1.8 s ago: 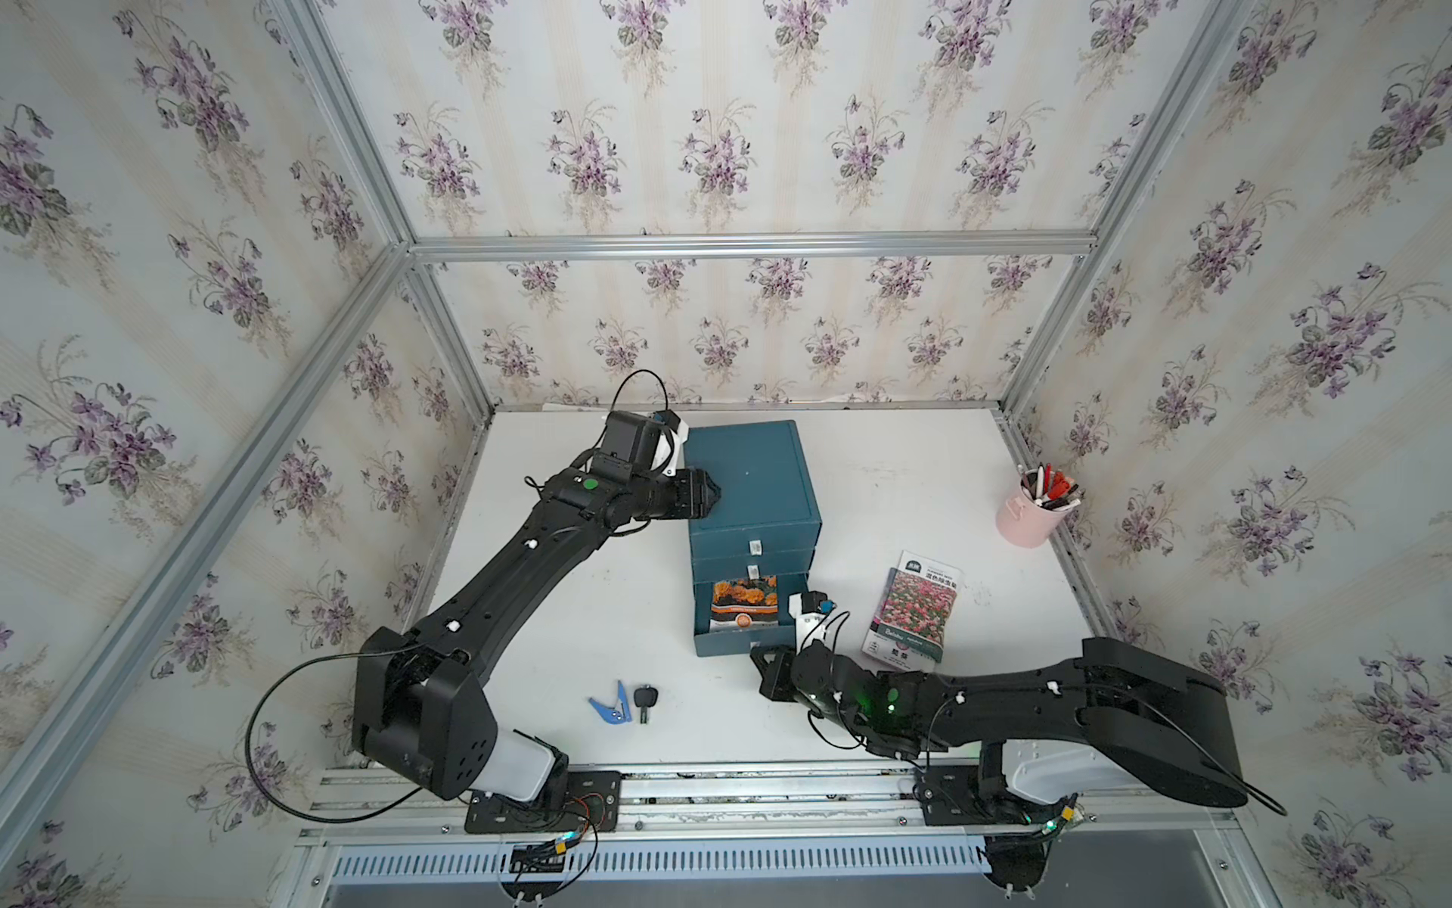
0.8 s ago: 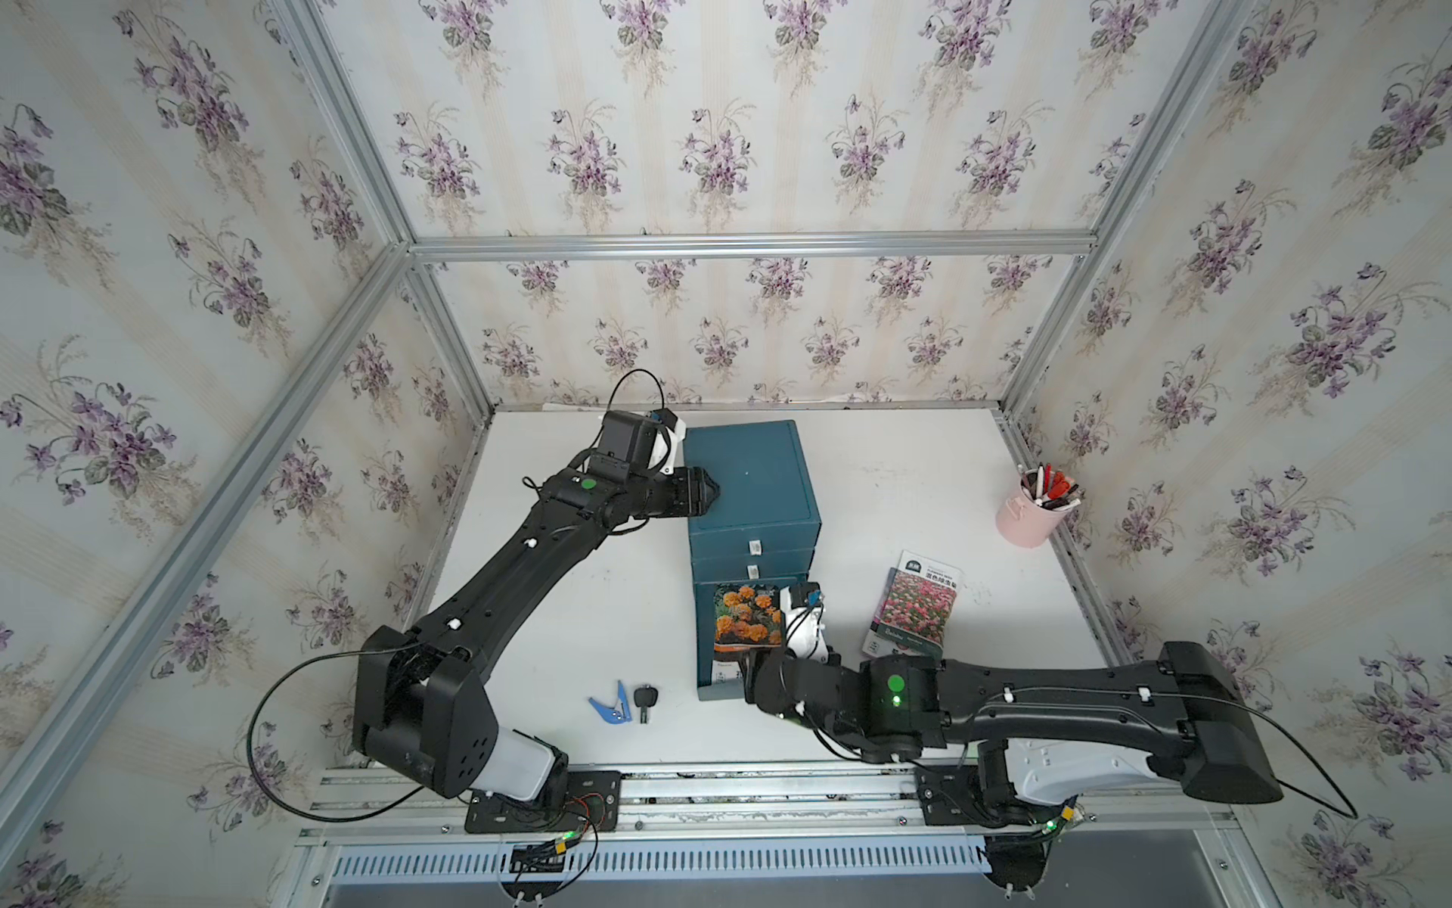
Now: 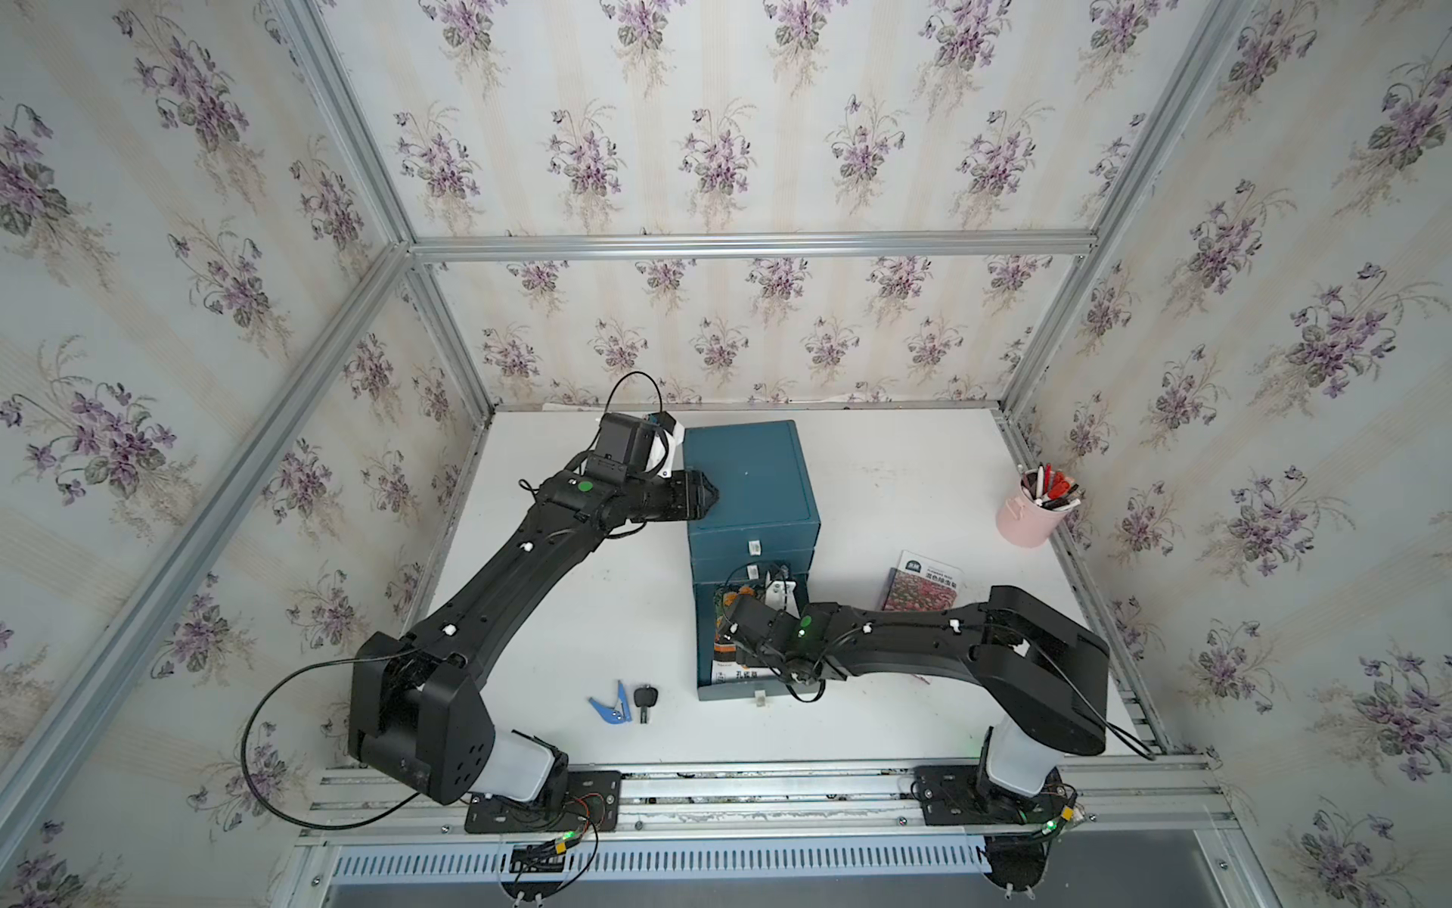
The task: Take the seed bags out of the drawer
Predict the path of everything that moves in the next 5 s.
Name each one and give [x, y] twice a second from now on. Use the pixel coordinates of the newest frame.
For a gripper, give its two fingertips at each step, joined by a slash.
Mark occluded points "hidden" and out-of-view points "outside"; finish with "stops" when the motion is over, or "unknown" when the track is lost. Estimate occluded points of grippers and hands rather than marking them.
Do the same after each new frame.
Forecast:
orange flower seed bag: [749, 631] [737, 631] [731, 633] [739, 635] [818, 604] [926, 595] [911, 591] [899, 589] stops
seed bag with pink label: [912, 613] [912, 613] [912, 613] [912, 613] [911, 617] [907, 622] [902, 624] [887, 623] stops
robot's right gripper: [744, 635]/[788, 634] [755, 631]/[760, 631] [749, 625]/[750, 625] [752, 631]/[752, 631] [801, 604]/[802, 605] [934, 592]/[935, 592] [929, 586]/[930, 587] [922, 583]/[922, 583] [907, 553]/[947, 573] [805, 713]/[840, 695] [749, 748]/[789, 724]

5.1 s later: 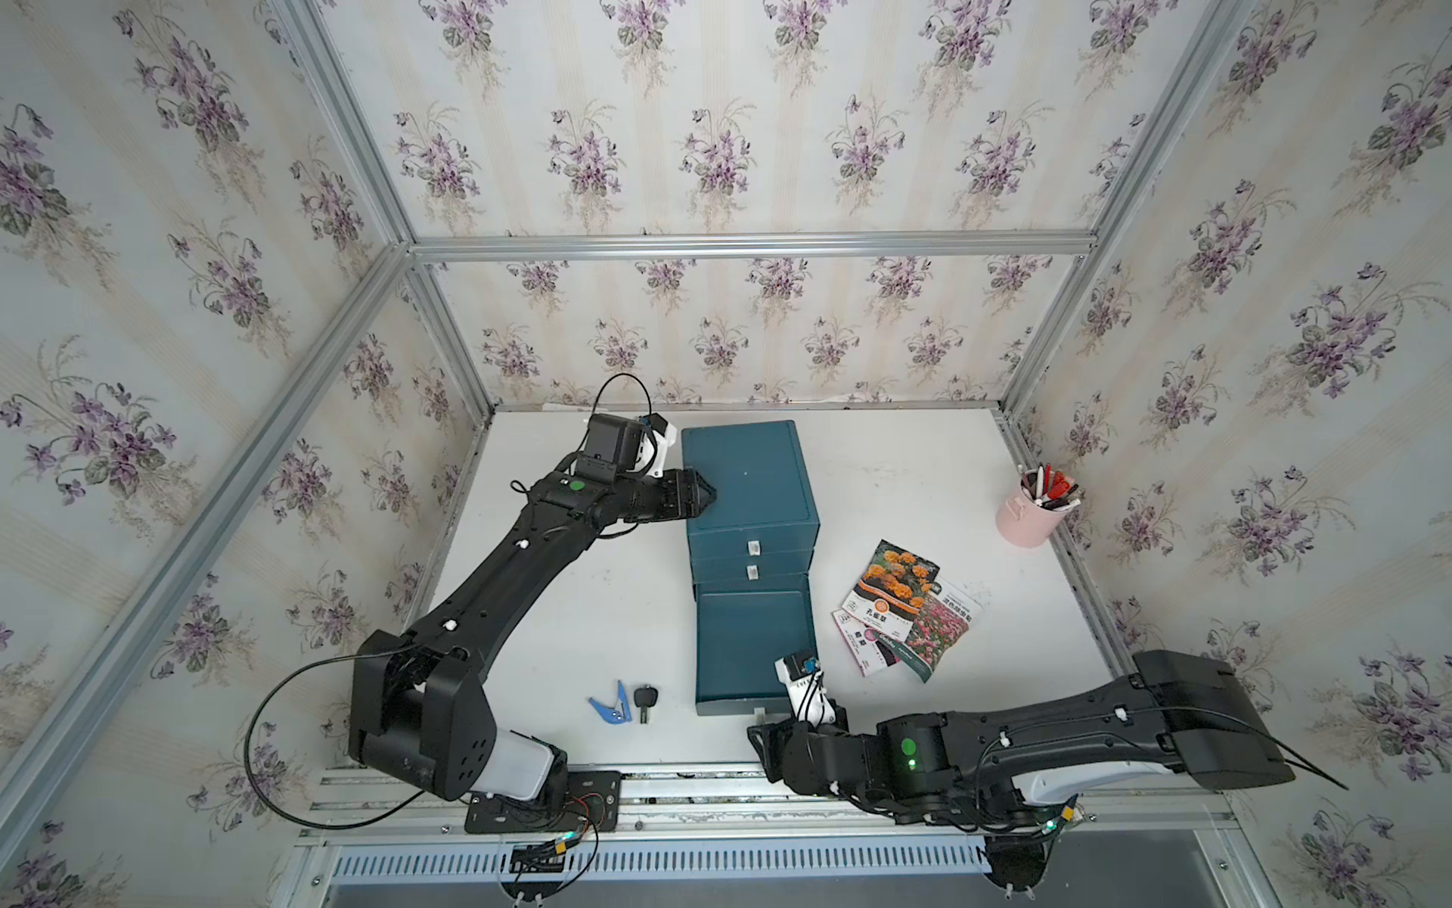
teal bottom drawer: [758, 649] [760, 631] [758, 613] [755, 599] [751, 575] [749, 560] stops
robot's left gripper: [679, 499]/[713, 494] [677, 499]/[711, 494] [679, 500]/[712, 495] [688, 499]/[720, 494] [689, 499]/[721, 495] [689, 498]/[721, 494] [689, 497]/[721, 494] [686, 495]/[720, 493] [620, 420]/[682, 421] [499, 506]/[560, 491] [516, 539]/[572, 530]
robot's right gripper: [748, 734]/[788, 714] [752, 693]/[793, 681] [741, 679]/[784, 665] [723, 672]/[766, 653] [715, 636]/[756, 617] [705, 613]/[746, 593] [694, 603]/[736, 581] [715, 600]/[760, 578] [891, 475]/[956, 489] [992, 512]/[1051, 546] [992, 548]/[1042, 582]

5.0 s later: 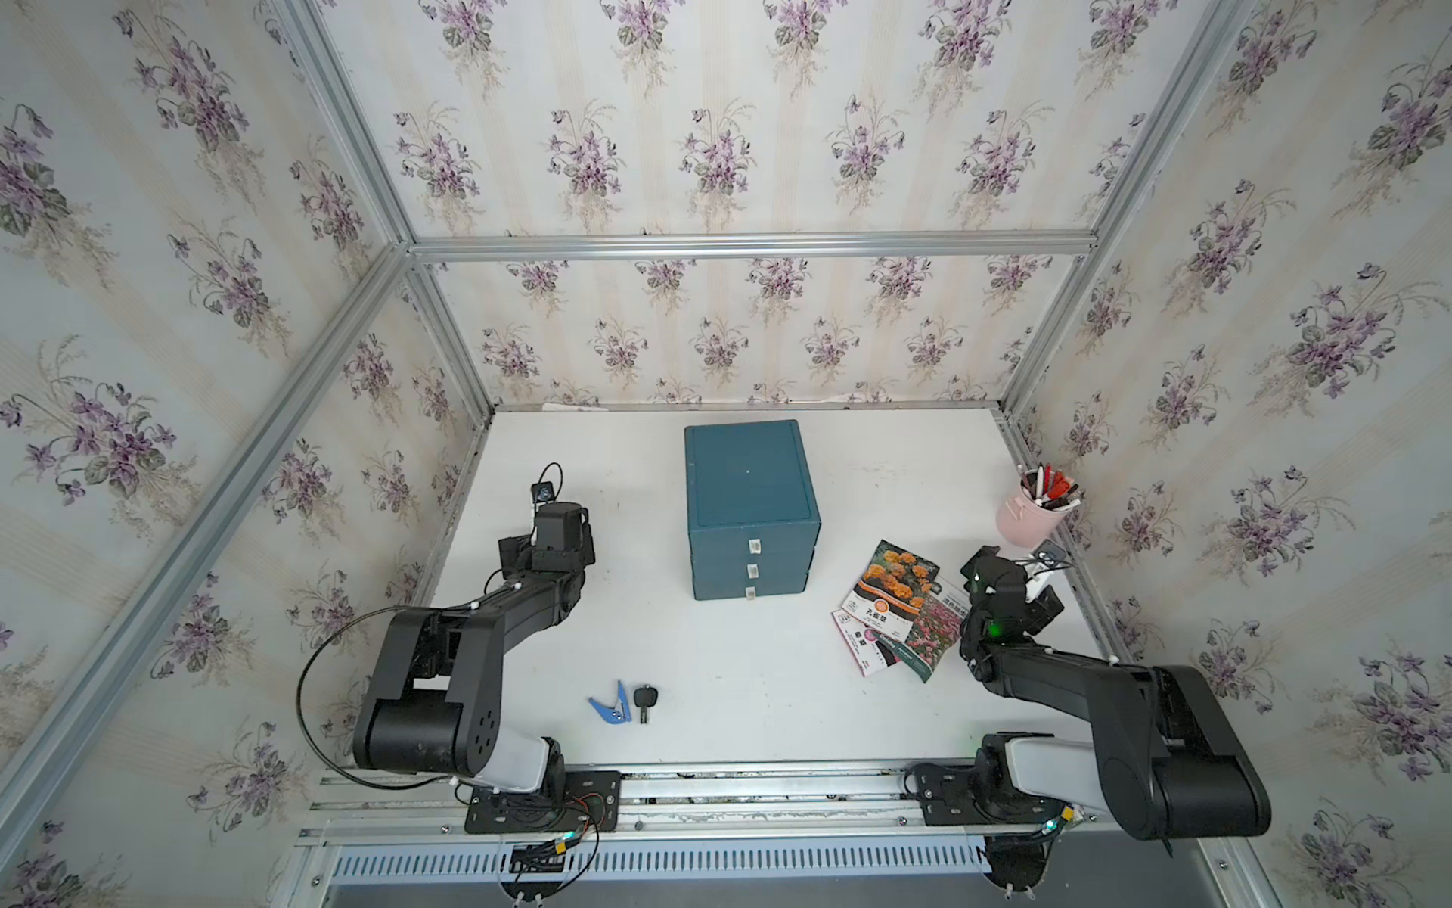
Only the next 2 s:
robot's left gripper: [512, 543]/[568, 532] [538, 530]/[593, 527] stops
robot's right gripper: [998, 549]/[1047, 585] [941, 515]/[997, 527] [929, 513]/[985, 520] stops

